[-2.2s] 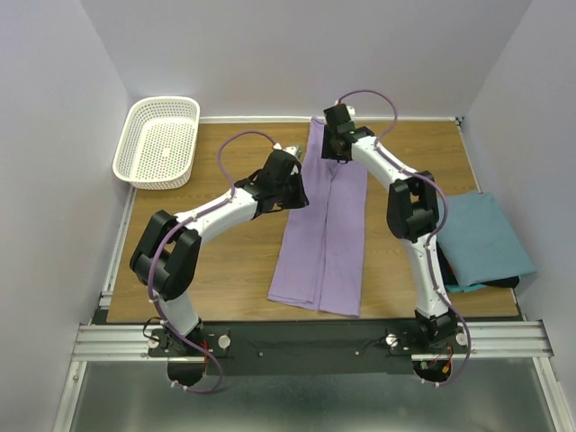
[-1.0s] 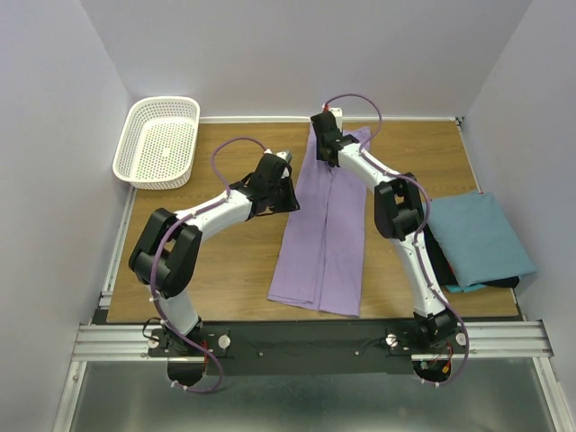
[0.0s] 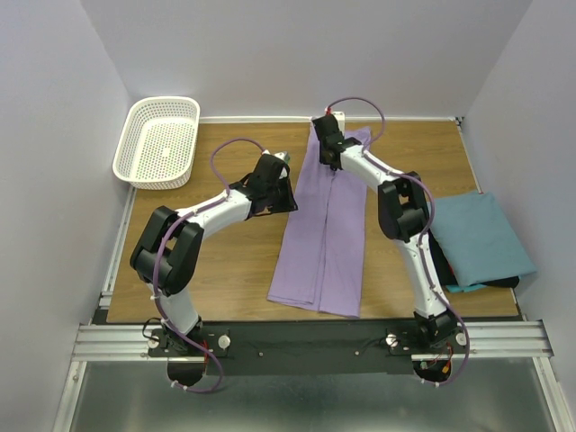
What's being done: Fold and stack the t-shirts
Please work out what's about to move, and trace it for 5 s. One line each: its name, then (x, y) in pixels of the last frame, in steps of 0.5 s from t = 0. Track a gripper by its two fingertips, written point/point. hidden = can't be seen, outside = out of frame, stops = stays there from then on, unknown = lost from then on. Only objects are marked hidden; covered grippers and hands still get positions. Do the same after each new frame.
purple t-shirt: (328, 221) (327, 222) (327, 222) (327, 222) (329, 217) (332, 211) stops
robot's left gripper: (296, 208)/(298, 208) (296, 209)/(298, 208) (295, 210)/(297, 209) (295, 212)/(296, 212) (289, 225)/(291, 225) (287, 211)/(291, 210) (284, 226)/(287, 225) (276, 219)/(279, 219) (270, 216)/(273, 216) stops
robot's right gripper: (329, 157)/(330, 157) (335, 164)/(336, 164) (336, 173)/(344, 173) (353, 157)/(365, 161) (353, 147)/(362, 150) (345, 126)/(364, 133) (357, 124)/(376, 132) (333, 226)/(344, 228) (334, 265)/(339, 265) (336, 280)/(341, 280) (334, 285)/(342, 284)

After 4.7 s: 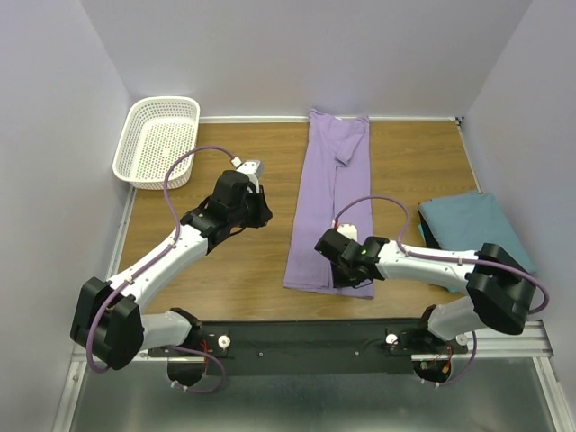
robot's right gripper: (335, 283)/(342, 283) (336, 285)/(340, 285) (335, 278)/(335, 278) (332, 281)/(332, 281) (330, 281)/(330, 281) (320, 280)/(332, 279) (321, 280)/(328, 279) (320, 281)/(327, 280) (322, 280)/(322, 280) (323, 277)/(323, 277) (332, 283)/(332, 283)

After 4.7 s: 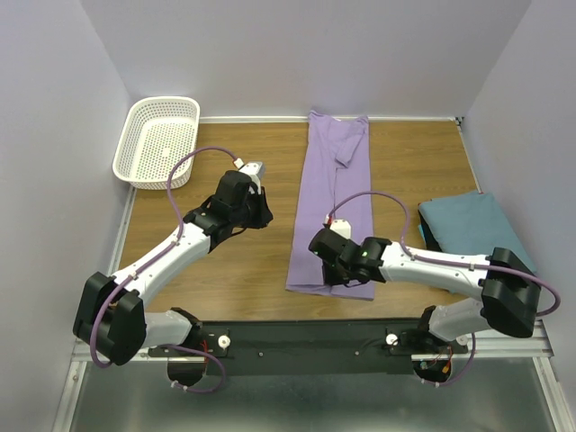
robot's left gripper: (270, 217)/(273, 217) (270, 218)/(274, 218) (274, 245)/(278, 245) (285, 256)/(289, 256) stops
robot's right gripper: (327, 279)/(327, 279) (338, 288)/(339, 288) (338, 272)/(349, 272) (346, 242)/(350, 242) (341, 242)/(346, 242) (340, 243)/(346, 243) (343, 244)/(344, 244) (339, 244)/(346, 243) (342, 247)/(347, 247) (344, 247)/(344, 247) (340, 242)/(340, 242)

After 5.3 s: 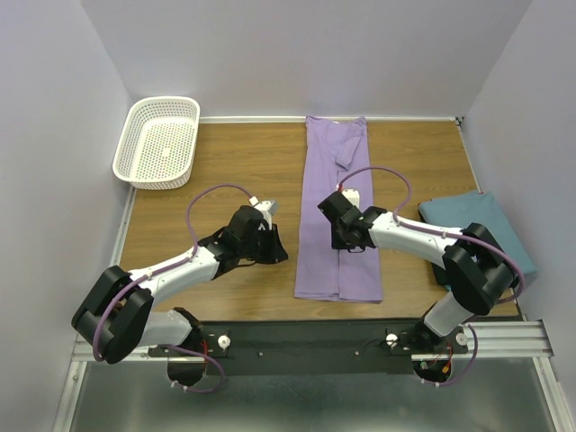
purple t-shirt: (337, 212) (337, 212) (337, 212) (337, 212) (337, 212) (333, 218) (331, 215) (331, 196) (332, 188) (332, 184) (332, 182)
robot's left gripper: (285, 257)/(288, 257) (283, 261)/(287, 261) (286, 283)/(295, 283) (298, 284)/(304, 285) (301, 286)/(301, 286) (294, 292)/(294, 292) (297, 288)/(297, 288) (303, 221)/(303, 221) (307, 196)/(307, 196) (305, 181)/(305, 181) (301, 177)/(301, 177)
robot's right gripper: (338, 244)/(340, 244) (341, 240)/(358, 241) (357, 268)/(374, 271) (360, 273)/(379, 280) (367, 288)/(386, 297) (366, 299)/(370, 301) (359, 287)/(359, 287) (362, 226)/(362, 226) (363, 199)/(363, 199) (362, 185)/(362, 185) (363, 184)/(363, 184)

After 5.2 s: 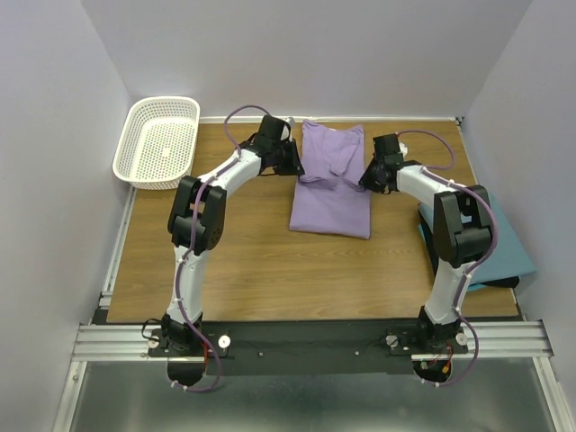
purple t-shirt: (331, 182) (331, 182) (331, 182) (333, 179) (332, 180) (332, 181) (331, 183) (329, 188) (327, 193) (313, 218) (313, 218)
robot's left gripper: (300, 172)/(304, 171) (286, 172)/(290, 171) (314, 203)/(314, 203) (314, 223)/(314, 223) (314, 224)/(314, 224) (315, 214)/(315, 214) (307, 173)/(307, 173) (304, 180)/(304, 180) (295, 196)/(295, 196) (282, 220)/(282, 220) (277, 206)/(280, 204)
robot's right gripper: (361, 182)/(365, 185) (354, 170)/(369, 179) (330, 186)/(336, 188) (328, 181)/(339, 184) (338, 171)/(353, 174) (346, 163)/(356, 165) (349, 173)/(355, 174) (359, 176)/(364, 177) (352, 187)/(357, 188) (340, 211)/(346, 212) (351, 201)/(360, 204)

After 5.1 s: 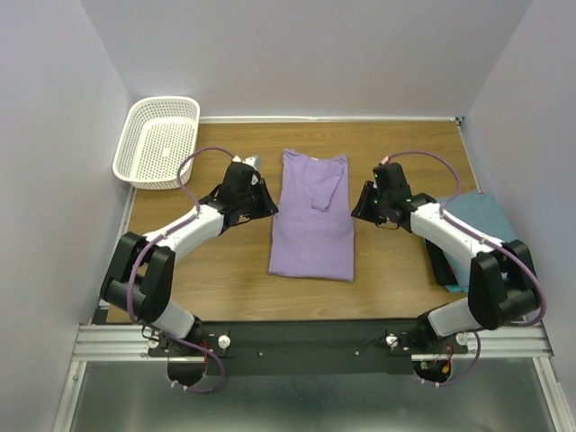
purple t-shirt: (313, 218) (313, 218) (313, 218) (313, 218) (313, 218) (312, 221) (311, 223) (309, 216) (309, 209) (311, 199) (311, 189)
robot's left gripper: (274, 211)/(279, 210) (266, 256)/(272, 255) (264, 270)/(273, 268) (266, 271)/(276, 269) (274, 271)/(275, 271) (279, 272)/(279, 272) (276, 269)/(276, 269) (272, 235)/(272, 235) (269, 205)/(269, 205) (280, 170)/(280, 170) (259, 153)/(266, 150)
robot's right gripper: (352, 213)/(360, 216) (349, 264)/(357, 268) (347, 278)/(358, 284) (344, 278)/(354, 284) (347, 276)/(350, 278) (351, 276)/(351, 276) (355, 265)/(355, 265) (357, 230)/(357, 230) (350, 202)/(350, 202) (345, 167)/(346, 167) (338, 154)/(356, 162)

